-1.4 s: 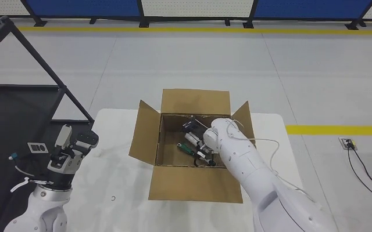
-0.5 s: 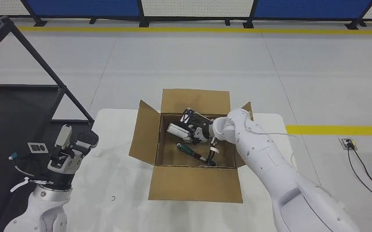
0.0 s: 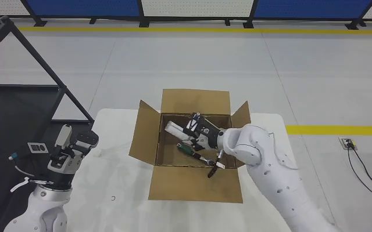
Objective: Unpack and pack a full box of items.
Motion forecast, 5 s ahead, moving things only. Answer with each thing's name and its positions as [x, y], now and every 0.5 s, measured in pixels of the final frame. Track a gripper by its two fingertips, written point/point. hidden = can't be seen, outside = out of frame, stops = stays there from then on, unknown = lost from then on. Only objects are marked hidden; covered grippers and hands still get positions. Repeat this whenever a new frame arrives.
white bottle: [182, 133] [221, 135] [260, 136] [281, 141] [273, 154] [269, 159] [267, 160] hidden hidden hidden hidden
robot's right gripper: [184, 141]/[188, 133] [195, 133]/[202, 127] [259, 122]/[268, 121] [273, 153]/[281, 155] [267, 162]/[274, 165] [265, 161]/[277, 166] [264, 160]/[277, 165] [263, 141]/[287, 145] [227, 122]/[252, 110] [185, 139]/[206, 119] [185, 147]/[208, 126]

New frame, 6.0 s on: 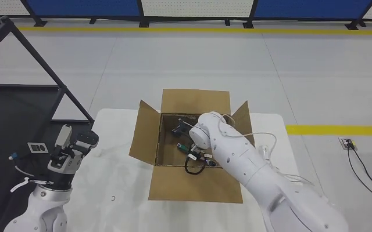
robot's right gripper: [187, 160]/[207, 139] [191, 160]/[206, 146] [189, 164]/[203, 150] [191, 162]/[205, 150] [193, 166]/[204, 156] [192, 166]/[203, 155] [195, 157]/[197, 156] [194, 157]/[199, 152] [189, 159]/[204, 147] stops

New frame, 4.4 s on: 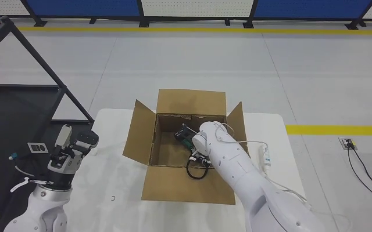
robot's left gripper: [92, 133]/[66, 126] [92, 133]/[66, 126] [92, 133]/[66, 126] [94, 136]/[70, 130] [92, 137]/[67, 131] [90, 137]/[63, 132] [90, 137]/[64, 132] [91, 137]/[65, 133] [89, 138]/[63, 134] [86, 139]/[58, 135] [85, 140]/[56, 137]
robot's right gripper: [189, 160]/[203, 148] [189, 160]/[203, 148] [185, 165]/[205, 148] [183, 160]/[205, 142] [189, 159]/[200, 149] [190, 156]/[197, 150] [186, 157]/[200, 144] [188, 158]/[197, 150] [189, 159]/[197, 152] [188, 160]/[196, 153] [191, 156]/[192, 155]

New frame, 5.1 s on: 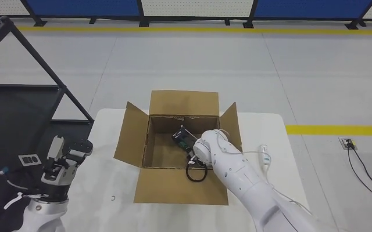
green-handled ratchet wrench: [189, 153] [204, 151] [218, 150] [232, 149] [241, 156] [251, 164] [255, 167] [253, 168] [251, 168] stops
robot's left gripper: [86, 140]/[57, 138] [95, 142]/[70, 141] [103, 146]/[80, 146] [119, 147]/[102, 146] [137, 147]/[127, 145] [140, 150]/[132, 148] [141, 150]/[133, 149] [141, 150]/[133, 149] [141, 150]/[133, 149] [138, 150]/[129, 151] [121, 155]/[106, 162]
robot's right gripper: [191, 154]/[192, 153] [191, 153]/[192, 152] [198, 151]/[199, 149] [229, 154]/[231, 153] [270, 172]/[272, 172] [251, 170]/[252, 170] [254, 173]/[255, 173] [251, 172]/[252, 172] [246, 172]/[257, 171] [251, 172]/[273, 159] [252, 175]/[273, 157]

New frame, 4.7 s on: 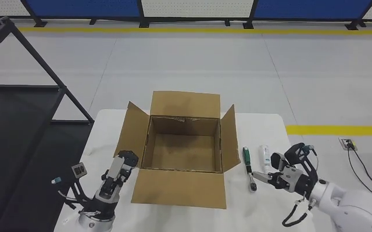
robot's left gripper: [130, 152]/[119, 157] [121, 154]/[107, 162] [91, 151]/[66, 155] [93, 149]/[69, 150] [75, 150]/[44, 152] [77, 150]/[46, 152] [82, 154]/[54, 157] [90, 154]/[62, 159] [90, 154]/[62, 158] [89, 155]/[62, 157] [87, 153]/[60, 153]
robot's right gripper: [252, 175]/[274, 157] [248, 172]/[268, 158] [239, 155]/[249, 153] [236, 150]/[236, 150] [223, 146]/[223, 146] [219, 150]/[219, 150] [227, 145]/[227, 145] [248, 159]/[257, 155] [245, 166]/[270, 156] [239, 173]/[264, 161] [243, 174]/[258, 167]

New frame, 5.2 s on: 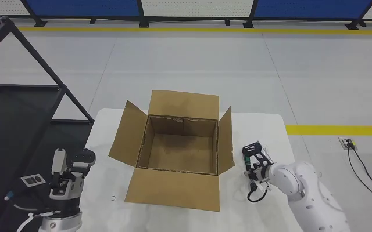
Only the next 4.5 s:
green-handled ratchet wrench: [249, 169] [249, 168] [252, 162] [256, 156] [253, 145] [242, 131] [226, 129] [197, 128] [172, 131] [175, 137]
robot's left gripper: [86, 151]/[58, 151] [81, 150]/[50, 151] [74, 151]/[41, 152] [71, 150]/[38, 152] [73, 149]/[41, 150] [63, 151]/[28, 153] [64, 152]/[29, 154] [64, 146]/[38, 143] [57, 149]/[25, 148] [57, 149]/[25, 148]
robot's right gripper: [243, 174]/[257, 168] [243, 175]/[254, 170] [244, 174]/[254, 170] [250, 169]/[251, 169] [261, 144]/[262, 144] [233, 134]/[234, 133] [230, 133]/[231, 133] [194, 128]/[194, 127] [176, 139]/[176, 138] [177, 141]/[178, 140]

